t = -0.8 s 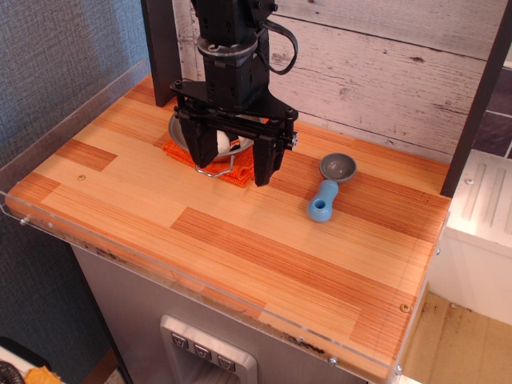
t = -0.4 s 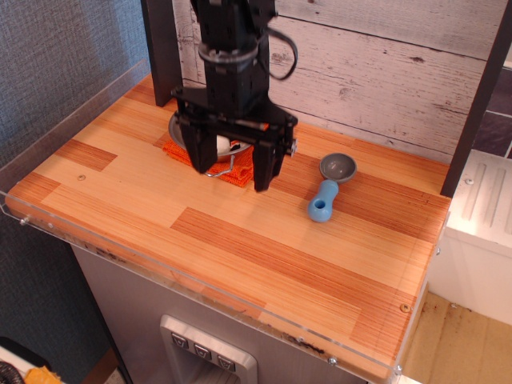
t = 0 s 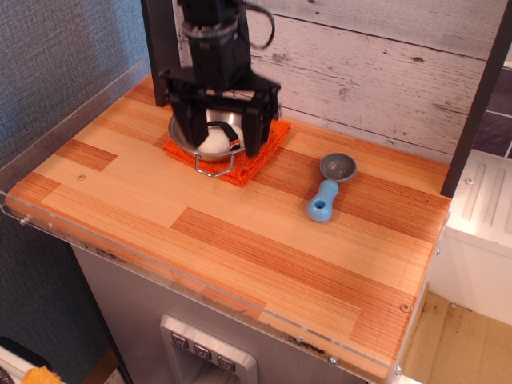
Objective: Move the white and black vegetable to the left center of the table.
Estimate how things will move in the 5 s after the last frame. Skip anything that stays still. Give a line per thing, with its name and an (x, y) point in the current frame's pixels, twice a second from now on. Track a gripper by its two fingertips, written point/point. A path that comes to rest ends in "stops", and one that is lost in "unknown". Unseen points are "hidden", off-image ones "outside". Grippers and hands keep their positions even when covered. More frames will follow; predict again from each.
white sushi toy with black band: (219, 139) (219, 139) (218, 139) (207, 145) (199, 144) (171, 99) (96, 102) (89, 116) (86, 122) (80, 137) (81, 142)
black robot gripper: (197, 146)/(252, 156) (197, 131)/(247, 144) (191, 128)/(238, 143) (180, 149)/(226, 161) (177, 150)/(217, 160) (152, 107)/(189, 117) (78, 109)/(114, 120) (69, 124)/(107, 133) (64, 126)/(105, 135) (62, 129)/(106, 138) (73, 121)/(120, 132)

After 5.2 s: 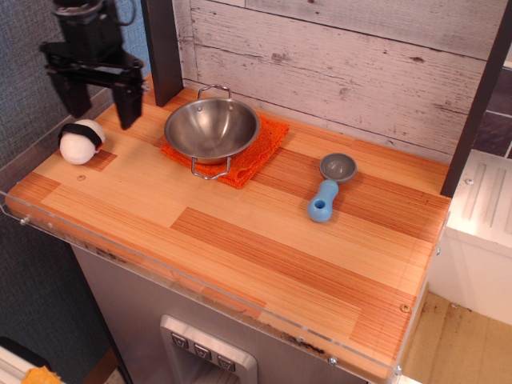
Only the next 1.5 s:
black robot gripper: (78, 117)/(126, 129) (138, 110)/(189, 126) stops

